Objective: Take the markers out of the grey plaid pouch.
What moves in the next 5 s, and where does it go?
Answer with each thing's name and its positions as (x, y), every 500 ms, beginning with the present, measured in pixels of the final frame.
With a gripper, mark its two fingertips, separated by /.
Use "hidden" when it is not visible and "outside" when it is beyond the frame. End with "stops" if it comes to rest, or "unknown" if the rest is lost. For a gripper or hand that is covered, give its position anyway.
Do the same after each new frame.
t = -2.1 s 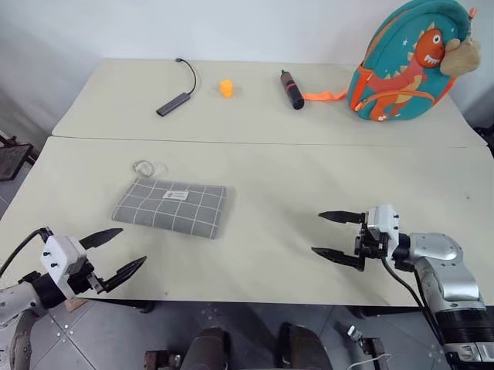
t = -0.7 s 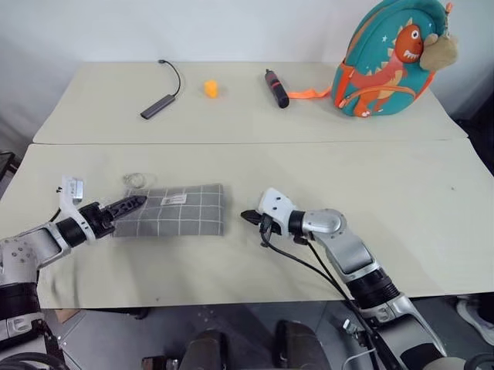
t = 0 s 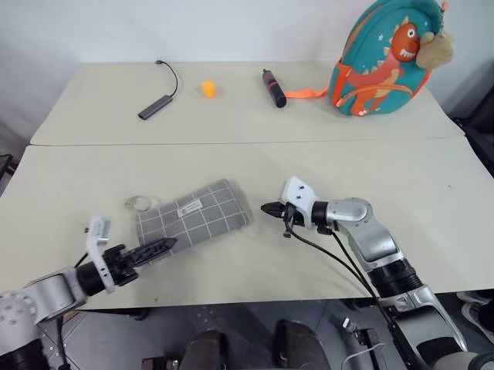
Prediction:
grey plaid pouch: (191, 220) (193, 220) (191, 220) (191, 220) (191, 221) (200, 221) (240, 219) (281, 217) (297, 216) (296, 213) (295, 208)
left gripper: (178, 240)/(171, 246) (154, 226)/(145, 235) (159, 207)/(151, 217) (162, 211)/(156, 219) (165, 218)/(160, 223) (175, 222)/(171, 226) (210, 221)/(209, 227) (246, 219)/(247, 227) (262, 219)/(264, 227) (263, 219)/(265, 226) (263, 217)/(265, 221)
right gripper: (260, 207)/(264, 210) (222, 201)/(228, 206) (216, 203)/(222, 207) (219, 207)/(224, 210) (221, 210)/(225, 213) (228, 215)/(232, 217) (247, 209)/(248, 211) (267, 202)/(265, 206) (260, 202)/(257, 208) (245, 198)/(242, 203) (251, 171)/(249, 174)

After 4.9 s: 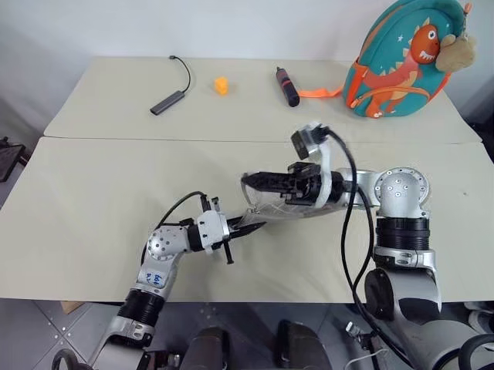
grey plaid pouch: (295, 208) (295, 206) (273, 198) (269, 204) (273, 205) (297, 214) (303, 221) (307, 227) (304, 229) (299, 229) (299, 224)
left gripper: (264, 218)/(267, 223) (261, 212)/(259, 214) (245, 207)/(242, 208) (242, 214)/(239, 214) (244, 211)/(241, 211) (264, 220)/(261, 219) (272, 228)/(269, 226) (278, 234)/(275, 231) (279, 231)/(276, 229) (278, 230)/(275, 228) (277, 226)/(274, 224)
right gripper: (243, 178)/(241, 180) (282, 143)/(281, 146) (345, 130)/(343, 133) (355, 144)/(354, 147) (345, 207)/(345, 219) (390, 166)/(385, 187) (340, 196)/(338, 207) (296, 220)/(297, 224) (283, 224)/(284, 234) (272, 224)/(273, 234) (283, 216)/(285, 225)

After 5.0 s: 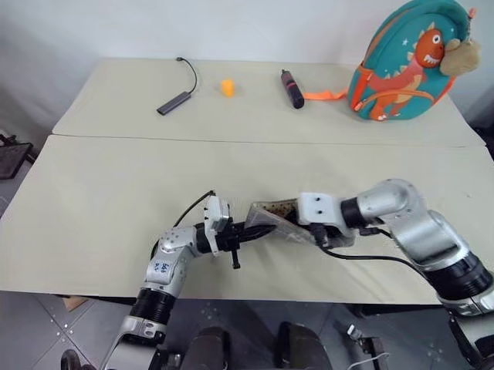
grey plaid pouch: (299, 224) (302, 224) (308, 218) (311, 215) (303, 224) (306, 217) (313, 220) (308, 219) (303, 217) stops
green highlighter: hidden hidden (308, 202) (312, 194) (301, 227) (307, 194) (312, 185) hidden hidden hidden hidden
red and black marker: hidden (314, 227) (334, 229) (337, 221) hidden (325, 225) hidden hidden hidden hidden hidden
right gripper: (283, 216)/(285, 225) (298, 210)/(298, 226) (304, 182)/(301, 201) (311, 170)/(305, 186) (297, 215)/(295, 235) (306, 170)/(299, 183) (312, 165)/(307, 165) (321, 155)/(315, 164) (333, 143)/(329, 163) (324, 164)/(324, 186) (303, 191)/(304, 209)

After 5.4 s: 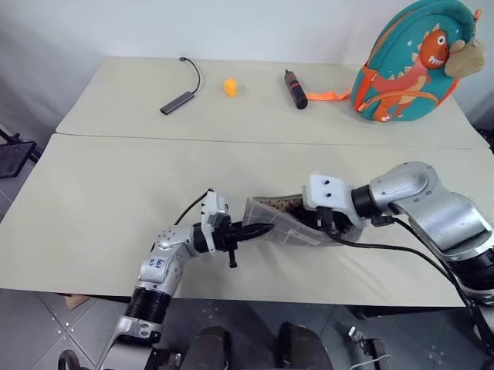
grey plaid pouch: (303, 221) (301, 221) (300, 219) (301, 217) (312, 227) (318, 230) (319, 229) (317, 228) (318, 228) (315, 233) (313, 234)
green highlighter: hidden hidden (319, 195) (354, 153) (414, 210) (423, 241) (422, 243) (420, 242) (420, 242) hidden hidden
left gripper: (275, 225)/(272, 224) (274, 227)/(271, 225) (273, 227)/(270, 226) (272, 228)/(269, 227) (278, 233)/(275, 232) (281, 234)/(278, 233) (283, 233)/(280, 231) (285, 232)/(282, 230) (286, 230)/(283, 229) (288, 235)/(285, 234) (287, 238)/(284, 237)
right gripper: (286, 212)/(289, 227) (286, 206)/(290, 220) (291, 195)/(295, 208) (325, 143)/(325, 153) (391, 201)/(389, 205) (417, 215)/(401, 225) (359, 200)/(357, 217) (314, 214)/(318, 225) (304, 218)/(308, 230) (292, 225)/(296, 236) (285, 228)/(289, 237)

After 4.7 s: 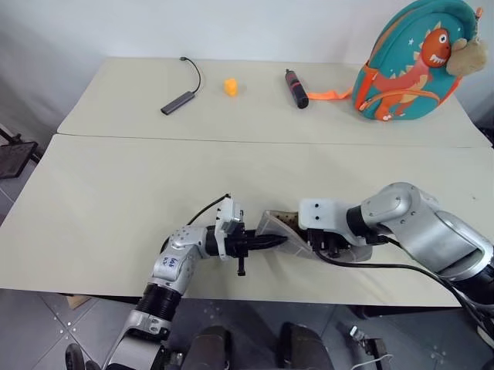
right gripper: (286, 228)/(290, 239) (286, 225)/(290, 234) (290, 220)/(293, 227) (298, 216)/(302, 230) (306, 213)/(313, 237) (323, 215)/(325, 218) (298, 226)/(310, 240) (293, 226)/(303, 241) (290, 228)/(296, 239) (299, 222)/(307, 230) (299, 224)/(308, 234)

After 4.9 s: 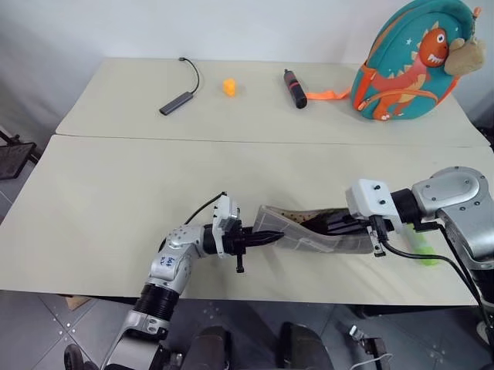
grey plaid pouch: (316, 230) (315, 230) (309, 235) (313, 230) (315, 225) (313, 227) (315, 227) (299, 229) (283, 228) (236, 220) (189, 212)
red and black marker: hidden hidden hidden hidden hidden (315, 222) (299, 220) (350, 223) (392, 232) (387, 234) (382, 235)
left gripper: (285, 234)/(282, 232) (286, 234)/(283, 233) (288, 237)/(285, 235) (287, 234)/(284, 233) (286, 232)/(283, 230) (288, 234)/(285, 233) (284, 234)/(281, 233) (269, 236)/(266, 235) (254, 236)/(251, 234) (196, 236)/(185, 235) (138, 235)/(119, 235)
right gripper: (299, 224)/(310, 233) (295, 225)/(303, 239) (283, 233)/(289, 241) (294, 226)/(299, 235) (300, 220)/(304, 230) (302, 220)/(306, 229) (289, 210)/(289, 224) (338, 211)/(336, 219) (380, 218)/(376, 223) (374, 215)/(368, 232) (368, 211)/(360, 241)

